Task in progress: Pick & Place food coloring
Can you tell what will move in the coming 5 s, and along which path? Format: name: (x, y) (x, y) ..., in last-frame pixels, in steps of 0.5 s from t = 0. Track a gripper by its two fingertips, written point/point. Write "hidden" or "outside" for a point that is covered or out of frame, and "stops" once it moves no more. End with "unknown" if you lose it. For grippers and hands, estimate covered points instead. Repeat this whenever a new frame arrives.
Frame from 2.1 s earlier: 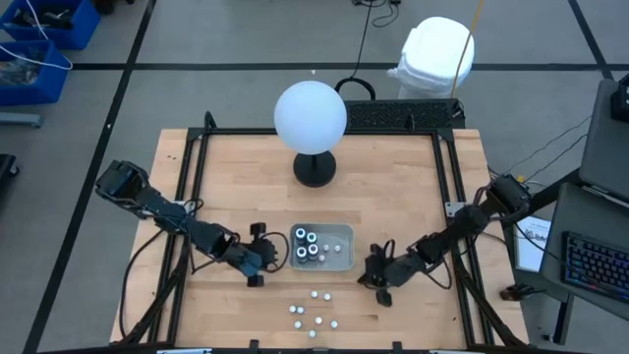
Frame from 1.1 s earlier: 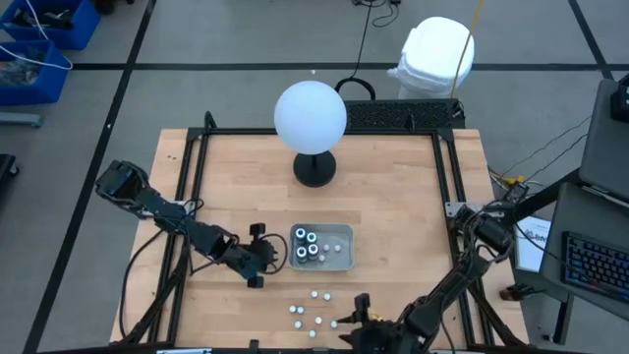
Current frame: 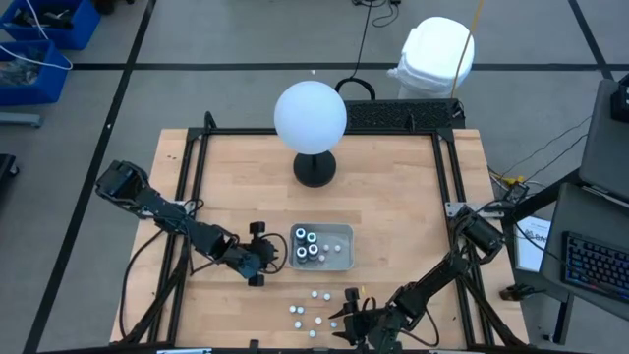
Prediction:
small white-capped food coloring bottle: (334, 325) (334, 325) (334, 307) (335, 276) (333, 262) (331, 248) stops
robot's left gripper: (279, 251)/(279, 257) (279, 251)/(279, 257) (279, 250)/(279, 256) (279, 250)/(279, 256) (279, 250)/(279, 255) (280, 249)/(280, 255) (282, 250)/(282, 255) (282, 250)/(282, 255) (282, 250)/(282, 256) (291, 254)/(291, 260) (293, 263)/(293, 269)
robot's right gripper: (331, 333)/(329, 318) (331, 327)/(331, 322) (332, 326)/(332, 321) (328, 259)/(329, 255) (329, 243)/(330, 240) (326, 240)/(328, 236) (326, 239)/(327, 236) (326, 241)/(327, 235) (325, 239)/(327, 233) (340, 270)/(340, 270) (367, 258)/(367, 258)

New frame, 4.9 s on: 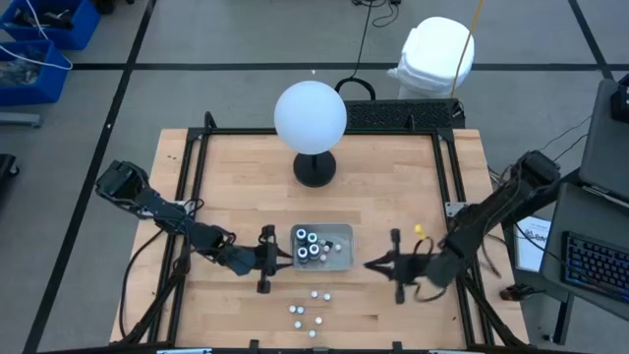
robot's left gripper: (295, 258)/(294, 264) (277, 299)/(276, 302) (274, 301)/(274, 301) (276, 296)/(276, 298) (282, 293)/(282, 295) (282, 313)/(282, 315) (293, 302)/(291, 315) (295, 304)/(293, 318) (295, 304)/(293, 316) stops
robot's right gripper: (362, 264)/(362, 264) (377, 246)/(377, 246) (380, 255)/(380, 255) (392, 237)/(392, 237) (400, 238)/(400, 238) (391, 236)/(391, 236) stops

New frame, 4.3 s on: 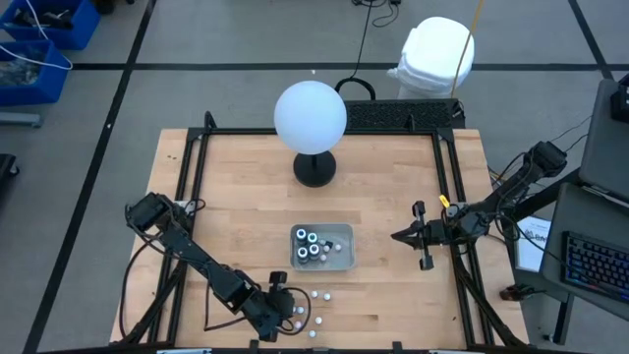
robot's left gripper: (295, 304)/(293, 316) (296, 302)/(295, 313) (297, 301)/(295, 312) (298, 300)/(296, 311) (298, 300)/(296, 311) (299, 301)/(298, 308) (294, 300)/(294, 305) (326, 288)/(324, 294) (349, 243)/(348, 248) (348, 236)/(349, 241) (347, 235)/(348, 240)

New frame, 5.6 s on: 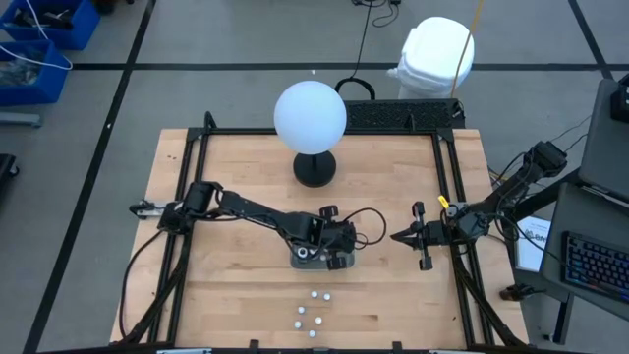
robot's left gripper: (345, 233)/(346, 237) (345, 231)/(346, 235) (345, 229)/(346, 234) (345, 231)/(346, 238) (324, 235)/(323, 241) (260, 241)/(260, 242) (252, 239)/(252, 239) stops
robot's right gripper: (391, 237)/(391, 237) (391, 237)/(391, 237) (391, 237)/(391, 237) (391, 237)/(391, 237) (391, 237)/(391, 237) (391, 237)/(391, 237) (390, 236)/(390, 236) (359, 257)/(359, 257) (314, 297)/(314, 293) (317, 316)/(315, 303) (323, 309)/(321, 298)

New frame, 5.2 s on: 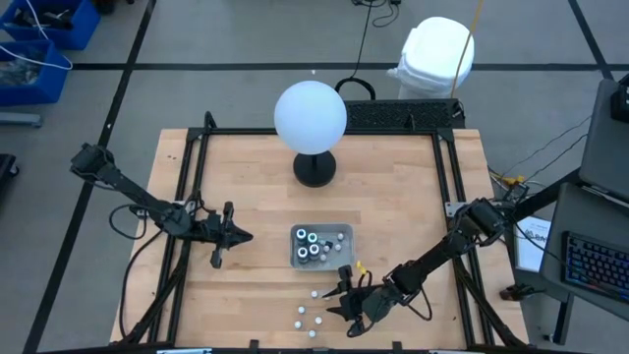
small white-capped food coloring bottle: (327, 297) (327, 297) (326, 299) (323, 299) (333, 243) (329, 238) stops
robot's left gripper: (254, 238)/(253, 239) (254, 238)/(253, 239) (254, 238)/(253, 239) (254, 238)/(253, 239) (254, 238)/(254, 239) (254, 238)/(254, 239) (254, 238)/(253, 239) (254, 238)/(253, 239) (254, 237)/(254, 238) (254, 245)/(253, 247) (263, 261)/(263, 261)
robot's right gripper: (325, 308)/(323, 297) (323, 301)/(322, 290) (324, 301)/(323, 296) (321, 302)/(320, 297) (329, 245)/(331, 241) (324, 236)/(325, 232) (324, 236)/(325, 232) (326, 235)/(328, 232) (324, 237)/(328, 230) (335, 231)/(337, 226) (361, 235)/(361, 234)

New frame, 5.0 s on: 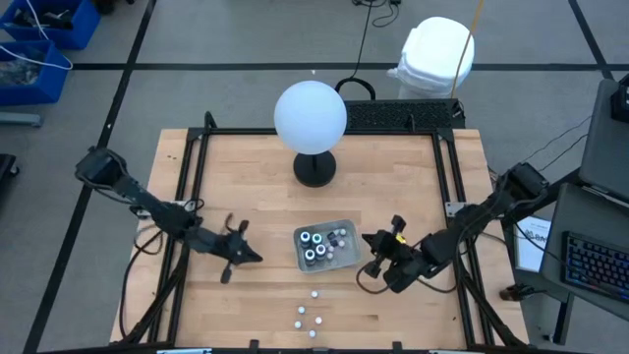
gray plastic tray: (327, 246) (327, 246) (325, 246) (323, 247) (320, 248) stops
robot's left gripper: (263, 261)/(263, 261) (286, 256)/(286, 256) (287, 248)/(287, 248) (289, 247)/(289, 248) (288, 248)/(288, 248) (288, 247)/(288, 248) (289, 244)/(289, 245) (289, 245)/(289, 245) (288, 246)/(288, 247) (282, 246)/(282, 247) (275, 270)/(274, 272)
robot's right gripper: (361, 235)/(361, 234) (369, 238)/(369, 238) (364, 235)/(364, 235) (348, 243)/(348, 243) (345, 253)/(345, 253) (345, 254)/(345, 254) (343, 256)/(343, 256) (344, 258)/(344, 258) (344, 258)/(344, 258) (346, 258)/(346, 258) (357, 257)/(357, 257)

